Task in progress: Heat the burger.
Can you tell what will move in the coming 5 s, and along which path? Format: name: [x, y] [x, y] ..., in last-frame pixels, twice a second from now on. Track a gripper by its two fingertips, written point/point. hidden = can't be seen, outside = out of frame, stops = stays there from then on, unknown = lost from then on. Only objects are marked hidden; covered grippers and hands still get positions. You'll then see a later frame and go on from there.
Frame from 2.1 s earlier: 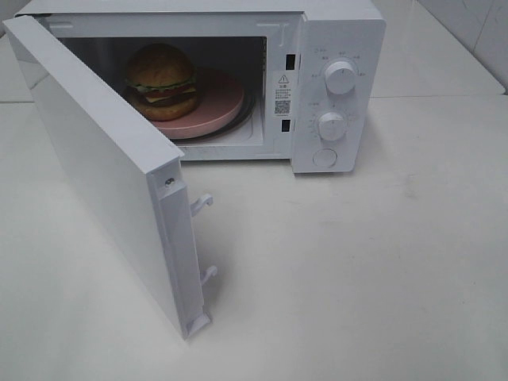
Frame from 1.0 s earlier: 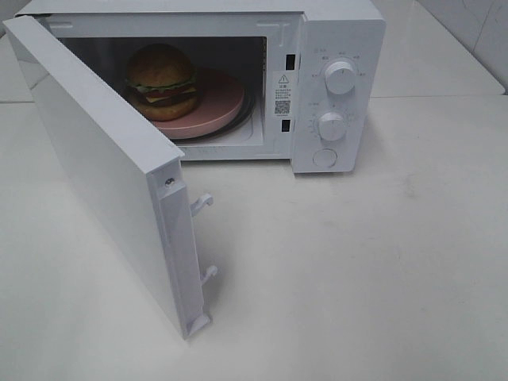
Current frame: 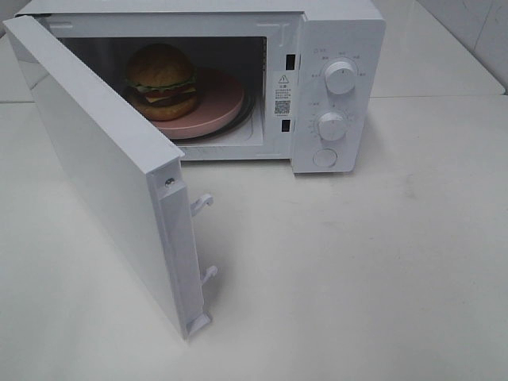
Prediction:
white microwave door: [109, 168] [109, 168] [109, 168] [109, 168] [109, 168] [109, 168] [109, 168] [109, 168] [112, 166] [137, 145] [161, 118]
left gripper: outside outside outside outside outside outside outside outside [32, 127]/[35, 133] [106, 121]/[108, 126] [160, 107]/[162, 111]

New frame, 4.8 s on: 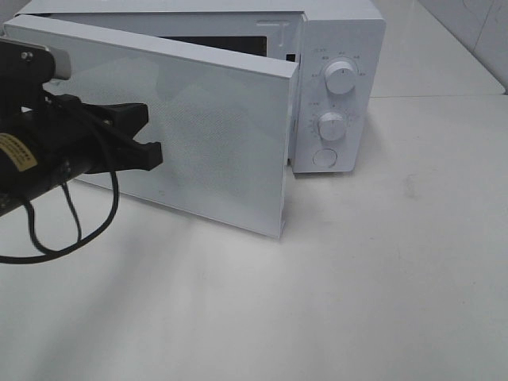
white microwave door: [158, 125] [165, 108] [166, 102] [167, 98] stops
left gripper: [144, 110]/[146, 115] [183, 102]/[187, 106] [203, 84]/[206, 87] [227, 83]/[231, 86] [234, 81]/[238, 84] [221, 82]/[225, 85] [249, 140]/[253, 144] [265, 211]/[269, 216] [167, 246]/[168, 253] outside outside

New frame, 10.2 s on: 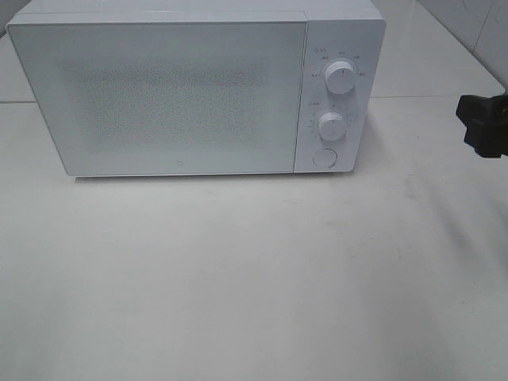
right gripper: [460, 106]/[505, 102] [430, 127]/[501, 122] [387, 146]/[456, 143] [330, 136]/[391, 135] [309, 127]/[365, 127] [305, 122]/[356, 123] [302, 122]/[352, 124] [312, 120]/[348, 126] [321, 118]/[344, 130] [328, 115]/[336, 138] [334, 113]/[330, 139]

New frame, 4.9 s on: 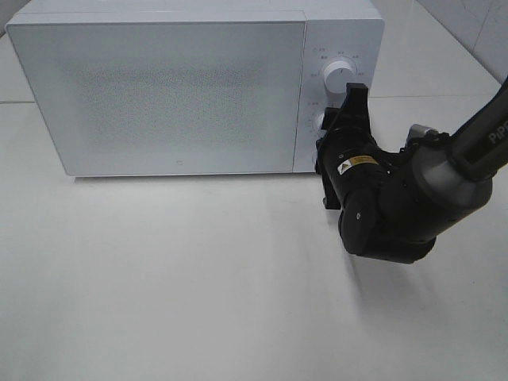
right gripper: [333, 113]/[330, 139] [335, 113]/[328, 138] [335, 113]/[328, 138] [334, 112]/[330, 145] [325, 117]/[336, 158] [311, 151]/[335, 165] [320, 201]/[339, 173] [337, 218]/[354, 194] outside outside outside

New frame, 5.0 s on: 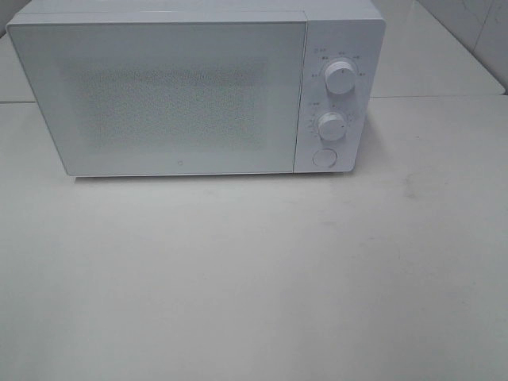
right gripper: outside outside outside outside outside outside [446, 111]/[492, 103] [411, 123]/[475, 114] [375, 155]/[438, 149] [345, 170]/[406, 169] [333, 164]/[392, 167]

